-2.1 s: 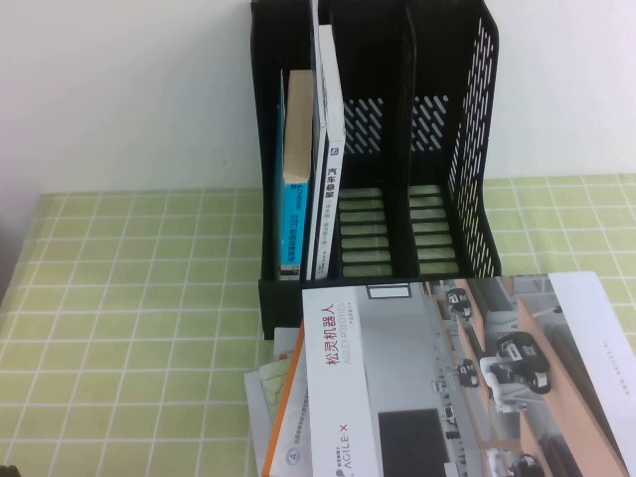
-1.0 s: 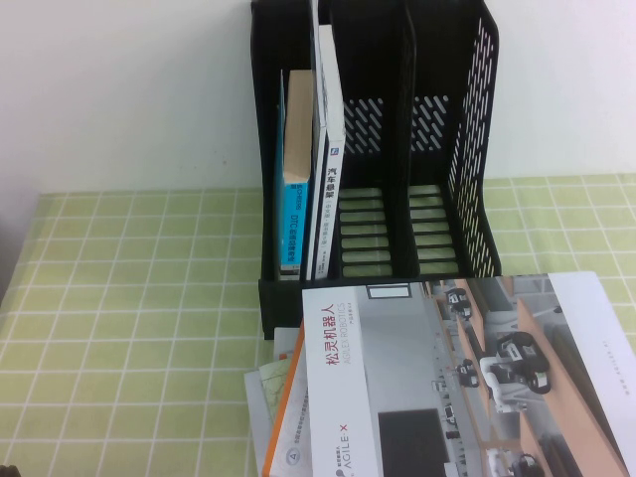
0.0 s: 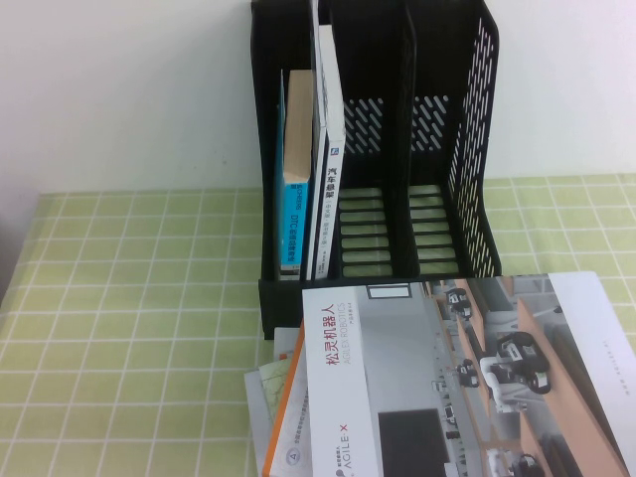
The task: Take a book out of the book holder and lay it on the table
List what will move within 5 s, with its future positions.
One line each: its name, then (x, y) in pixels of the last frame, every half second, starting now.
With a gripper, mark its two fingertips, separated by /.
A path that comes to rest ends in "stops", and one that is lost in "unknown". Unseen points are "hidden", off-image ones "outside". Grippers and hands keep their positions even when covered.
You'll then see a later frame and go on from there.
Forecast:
thick blue book: (294, 174) (294, 174) (294, 174) (294, 174) (294, 174) (294, 174) (294, 174) (294, 174) (284, 174) (278, 174) (274, 174)
thin white booklet: (317, 141) (317, 141) (317, 141) (317, 141) (317, 141) (317, 141) (317, 141) (317, 141) (301, 141) (292, 141) (287, 141)
robot's left gripper: outside outside outside outside outside (82, 256)/(82, 256) (221, 130)/(221, 130) (374, 60)/(374, 60) (337, 98)/(337, 98) stops
robot's right gripper: outside outside outside outside outside outside (534, 221)/(536, 221) (419, 254)/(432, 249) (363, 215)/(386, 206) (304, 205)/(332, 193) (307, 201)/(322, 196)

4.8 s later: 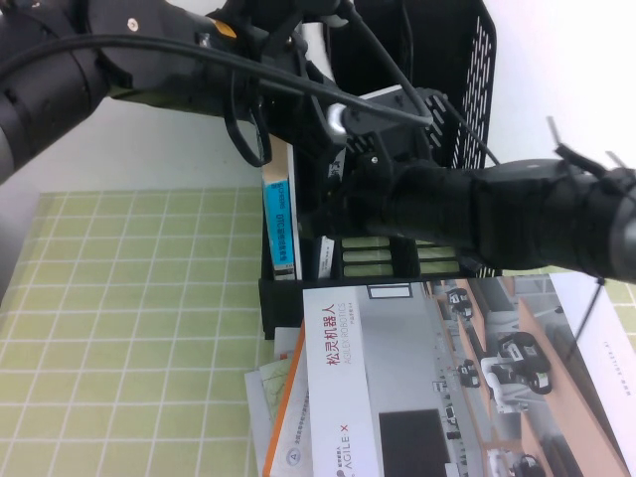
white book with teal back cover: (327, 156) (327, 157) (336, 111) (327, 131) (409, 211) (482, 233) (468, 277) (452, 340) (452, 376) (452, 404) (452, 409)
robot's left gripper: (338, 98)/(338, 98) (309, 87)/(309, 87) outside (114, 102)/(114, 102) (117, 305)/(117, 305) (154, 357)/(154, 357) (163, 349)/(163, 349) (173, 363)/(173, 363) (175, 368)/(175, 368) (173, 392)/(173, 392) (13, 423)/(13, 423)
robot's right gripper: (300, 201)/(327, 191) (310, 197)/(321, 194) (333, 97)/(345, 93) outside (423, 225)/(424, 201) (561, 176)/(569, 155) (392, 287)/(391, 268) (405, 443)/(406, 425) (413, 447)/(426, 407) outside/(422, 430) outside

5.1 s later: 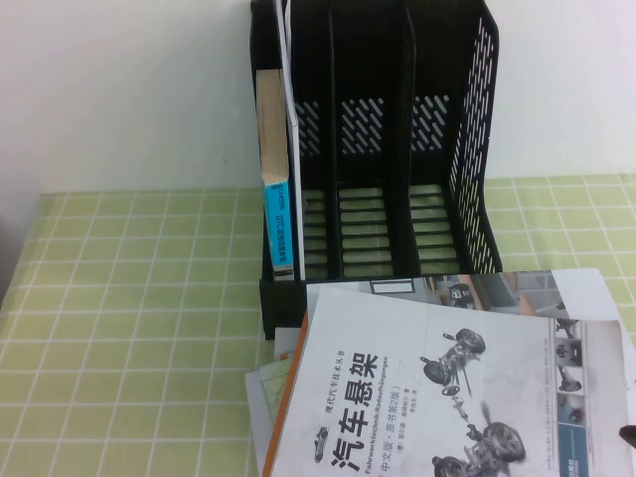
robot's right gripper: (633, 435)/outside outside outside outside outside outside outside outside outside outside outside

